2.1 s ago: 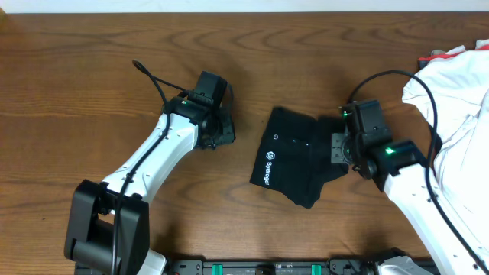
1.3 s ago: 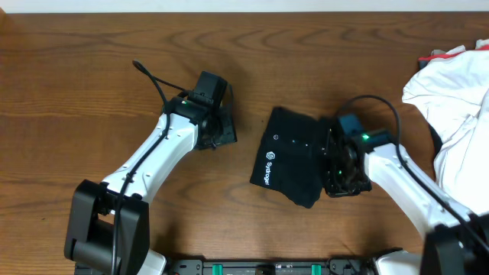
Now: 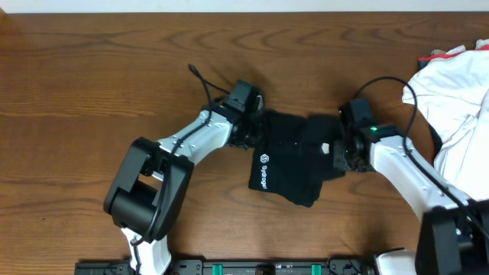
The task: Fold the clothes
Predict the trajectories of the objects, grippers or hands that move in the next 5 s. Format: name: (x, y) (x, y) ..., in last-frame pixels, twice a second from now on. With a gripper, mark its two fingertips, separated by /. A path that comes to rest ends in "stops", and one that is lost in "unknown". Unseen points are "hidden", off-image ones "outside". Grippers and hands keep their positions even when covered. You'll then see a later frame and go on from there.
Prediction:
black folded polo shirt with white logo: (295, 155) (289, 154) (289, 154) (294, 153) (270, 140) (165, 91) (127, 101) (119, 106) (123, 107) (130, 108) (133, 112)
robot's left gripper: (258, 139)/(266, 139) (215, 142)/(245, 132) (243, 156)/(271, 153) (269, 156)/(276, 156) (245, 135)/(246, 135) (133, 106)/(133, 105) (109, 131)/(109, 130) (111, 137)/(111, 135) (125, 133)/(125, 132) (133, 146)/(131, 131) (120, 183)/(125, 149)
robot's right gripper: (345, 161)/(353, 162) (337, 156)/(362, 159) (336, 156)/(361, 159) (336, 156)/(361, 159) (336, 158)/(361, 161) (338, 160)/(361, 163) (339, 164)/(362, 167) stops

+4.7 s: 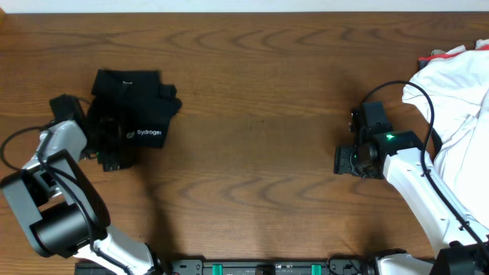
black folded polo shirt with white logo: (132, 108) (133, 115) (134, 122) (131, 119) (126, 113) (122, 115) (122, 120) (122, 120) (120, 116) (118, 108) (111, 112)
robot's left gripper: (133, 162)/(131, 129) (105, 173)/(117, 139) (136, 146)/(144, 141) (139, 138)/(140, 137) (136, 121)/(137, 120) (128, 130)/(146, 119) (104, 112)/(133, 99) (135, 114)/(135, 114) (143, 116)/(143, 115) (139, 105)/(144, 103) (120, 108)/(152, 96)
robot's right gripper: (338, 164)/(363, 167) (337, 162)/(363, 165) (337, 161)/(363, 164) (337, 161)/(362, 164) (337, 160)/(362, 163) (337, 161)/(362, 164) (340, 146)/(367, 150) (341, 138)/(367, 143) (341, 142)/(367, 147) (342, 142)/(368, 147) (343, 152)/(369, 157)

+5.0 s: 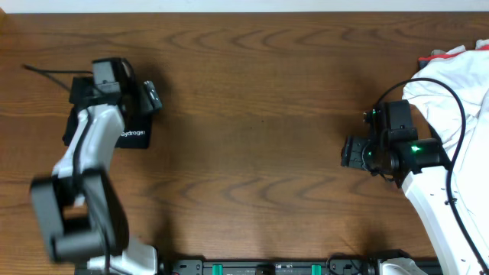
robot's left gripper: (120, 108)/(152, 96) (120, 133)/(123, 132) (104, 169)/(147, 154) (104, 169)/(147, 154) (104, 169)/(147, 154) (103, 169)/(147, 154) (103, 169)/(147, 154) (103, 169)/(147, 154) (100, 169)/(144, 155) (114, 163)/(158, 157) (123, 166)/(165, 162)
robot's right gripper: (343, 152)/(369, 157) (350, 133)/(350, 133) (317, 119)/(351, 119) (317, 125)/(351, 126) (338, 134)/(378, 133) (356, 165)/(397, 165) (355, 168)/(393, 171) stops

